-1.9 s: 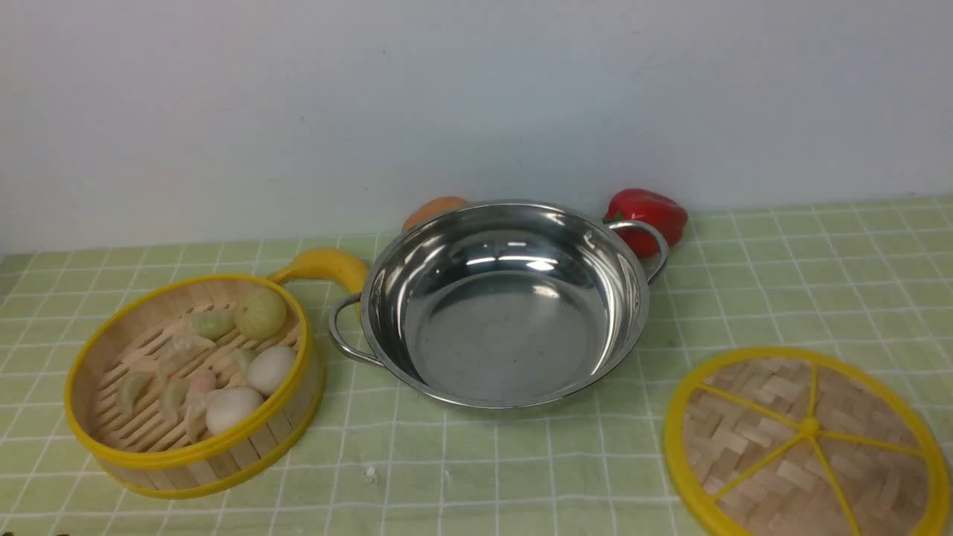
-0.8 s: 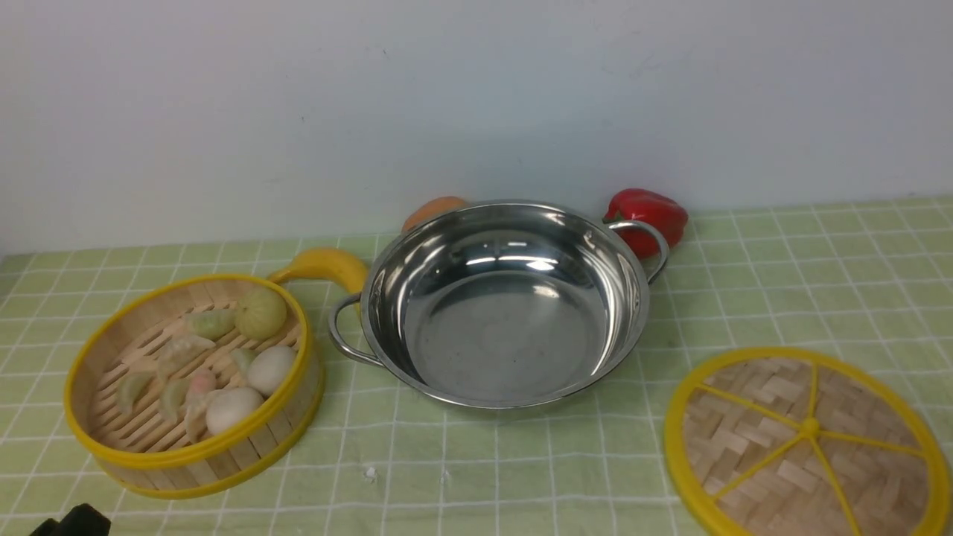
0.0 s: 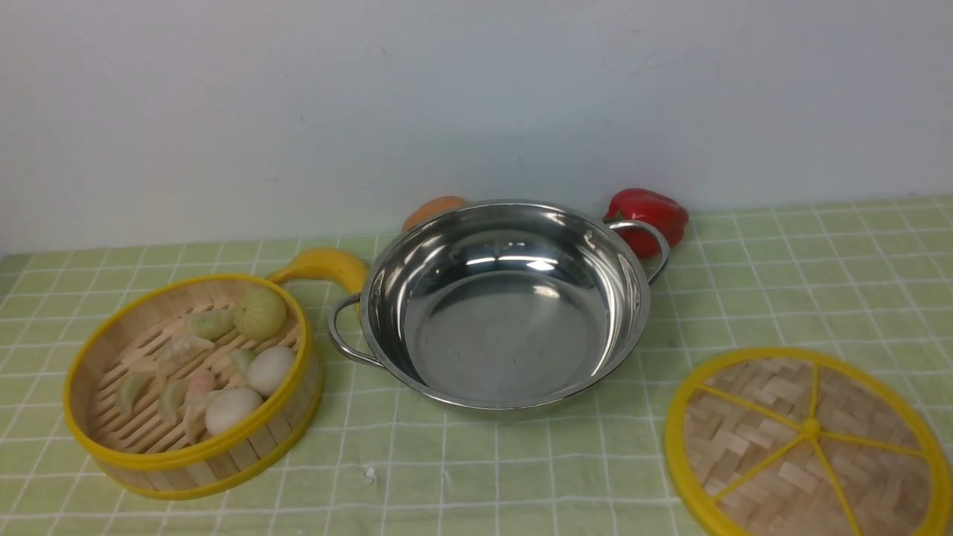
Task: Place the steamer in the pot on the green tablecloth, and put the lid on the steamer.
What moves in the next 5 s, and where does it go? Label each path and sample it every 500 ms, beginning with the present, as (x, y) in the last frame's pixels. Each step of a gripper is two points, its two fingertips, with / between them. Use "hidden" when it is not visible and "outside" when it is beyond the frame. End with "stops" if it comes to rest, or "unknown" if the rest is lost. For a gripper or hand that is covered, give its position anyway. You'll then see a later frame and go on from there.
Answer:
bamboo steamer with dumplings: (194, 386) (194, 386) (194, 386) (194, 386) (166, 377) (133, 366) (268, 240) (502, 238) (502, 271) (502, 304) (502, 304)
robot's left gripper: outside outside (35, 350)/(72, 338) (37, 386)/(72, 378) (68, 404)/(93, 398) (8, 367)/(16, 365) (140, 233)/(146, 232) (390, 207)/(396, 207) (405, 268)/(410, 268) (405, 276)/(417, 277) (384, 181)/(422, 184)
robot's right gripper: outside outside outside outside outside outside (952, 451)/outside (947, 462)/outside (946, 463)/outside (946, 465)/outside (925, 427)/outside

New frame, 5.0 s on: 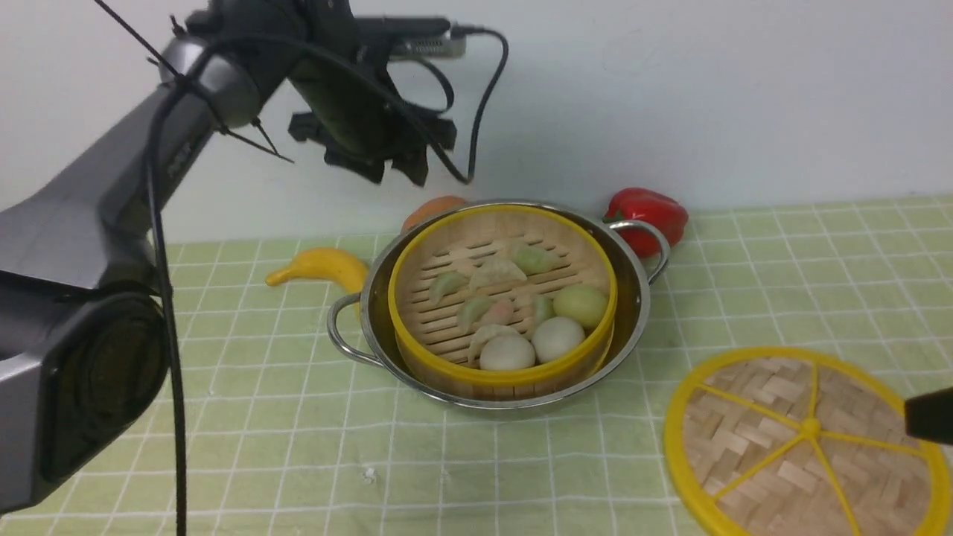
yellow-rimmed woven lid: (809, 451) (809, 451) (809, 451) (809, 451) (807, 451) (834, 409) (684, 281) (533, 259) (508, 286) (503, 289) (501, 289)
robot's left gripper: (384, 181)/(422, 184) outside (171, 89)/(171, 89) (115, 383)/(115, 383) (132, 409)/(133, 409) (132, 410)/(134, 411) (135, 418)/(137, 419) stops
robot's right gripper: (925, 427)/outside (737, 529)/(763, 520) (803, 393)/(837, 383) (819, 422)/(850, 414) (795, 435)/(821, 427) (828, 422)/(848, 416) (705, 189)/(725, 184) (510, 235)/(526, 229) (503, 253)/(518, 247) (498, 257)/(512, 250) (492, 254)/(507, 247)

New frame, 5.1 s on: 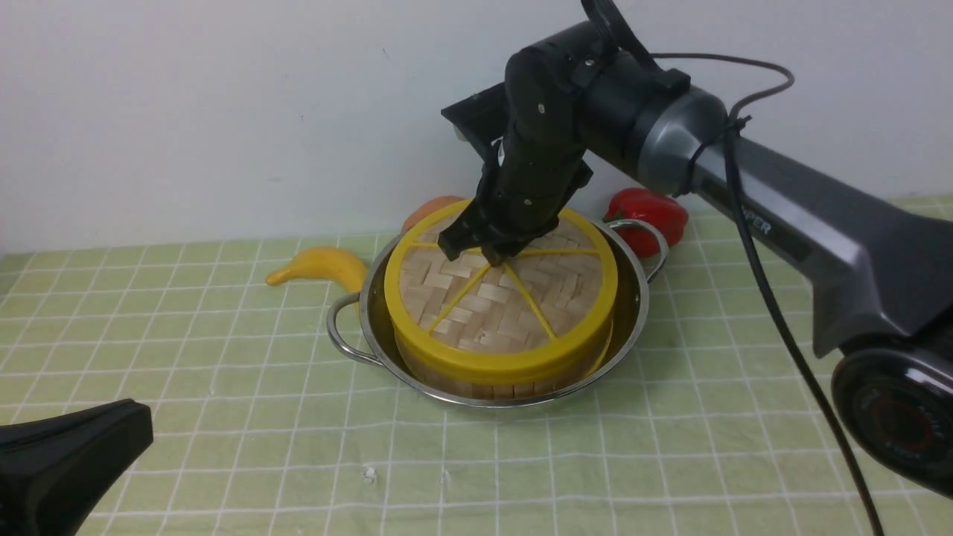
robot's left gripper: (135, 422)/(139, 424) (135, 422)/(139, 424) (134, 420)/(139, 423) (117, 382)/(126, 386) (119, 386)/(130, 391) (118, 388)/(133, 395) (116, 388)/(135, 396) (114, 387)/(137, 397) (113, 386)/(138, 398) outside/(13, 445) outside
robot's right gripper: (491, 255)/(505, 248) (489, 259)/(503, 251) (462, 120)/(515, 99) outside (752, 308)/(752, 307) (747, 298)/(749, 297) outside outside outside stops

